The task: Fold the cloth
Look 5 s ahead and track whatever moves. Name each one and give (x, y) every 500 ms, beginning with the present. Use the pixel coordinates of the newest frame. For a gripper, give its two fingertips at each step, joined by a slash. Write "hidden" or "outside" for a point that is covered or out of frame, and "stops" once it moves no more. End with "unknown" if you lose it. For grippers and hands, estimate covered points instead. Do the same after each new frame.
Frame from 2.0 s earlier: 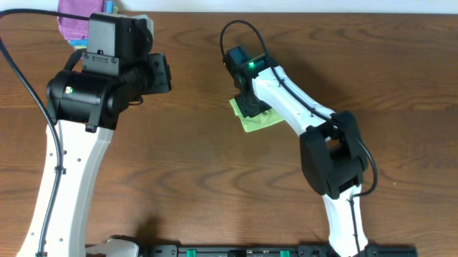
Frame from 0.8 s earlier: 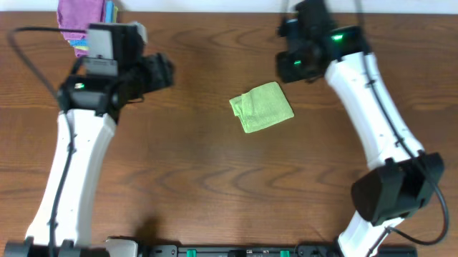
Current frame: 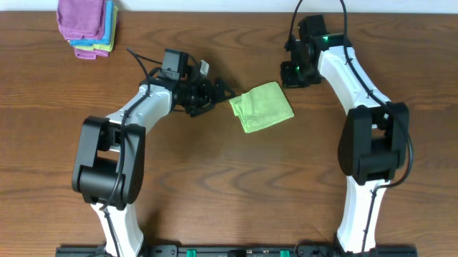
light green cloth: (262, 107) (262, 107) (262, 108) (252, 103) (238, 89) hidden hidden (74, 0) stops
robot's left gripper: (215, 106)/(235, 95) (222, 116)/(243, 106) (237, 123)/(255, 114) (240, 125)/(252, 118) (221, 76)/(221, 76) outside outside outside outside outside (67, 3)/outside
robot's right gripper: (287, 83)/(287, 83) (285, 91)/(285, 91) (283, 93)/(283, 93) (270, 100)/(270, 100) (303, 90)/(303, 90) (305, 73)/(305, 73) (295, 71)/(295, 71) (289, 74)/(289, 74) (282, 76)/(282, 76) stops

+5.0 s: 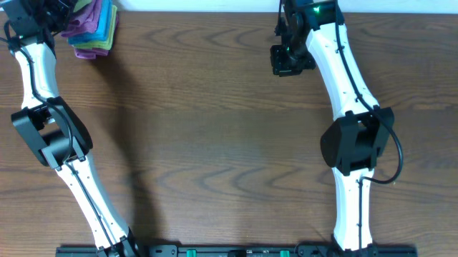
light green cloth: (75, 1) (80, 4) (86, 8) stops
robot's left gripper: (67, 3)/outside (82, 10)/outside (97, 18)/outside (92, 24)/outside (86, 31)/(93, 3) (64, 40)/(84, 13) (54, 68)/(99, 53) (66, 158)/(118, 151) (74, 177)/(124, 169) (65, 180)/(116, 169) (63, 158)/(118, 157)
robot's right gripper: (281, 74)/(281, 74) (280, 72)/(280, 72) (279, 72)/(279, 72) (279, 72)/(279, 72) (279, 71)/(279, 71) (285, 58)/(288, 57) (322, 75)/(345, 69) (332, 137)/(371, 124) (329, 155)/(376, 138) stops

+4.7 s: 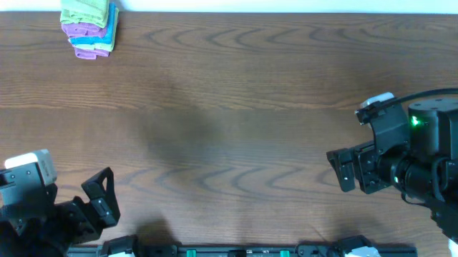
robot's left gripper: (57, 181)/(110, 169) (84, 147)/(132, 149) (113, 149)/(151, 149) (115, 158)/(150, 154) stops
robot's right gripper: (329, 155)/(376, 138) (329, 155)/(376, 138) (329, 155)/(376, 138) (329, 155)/(376, 139) (329, 155)/(376, 138) (329, 155)/(376, 138) (331, 164)/(378, 147) (355, 170)/(413, 156) (324, 168)/(366, 160) (312, 180)/(348, 172) (311, 181)/(347, 173)

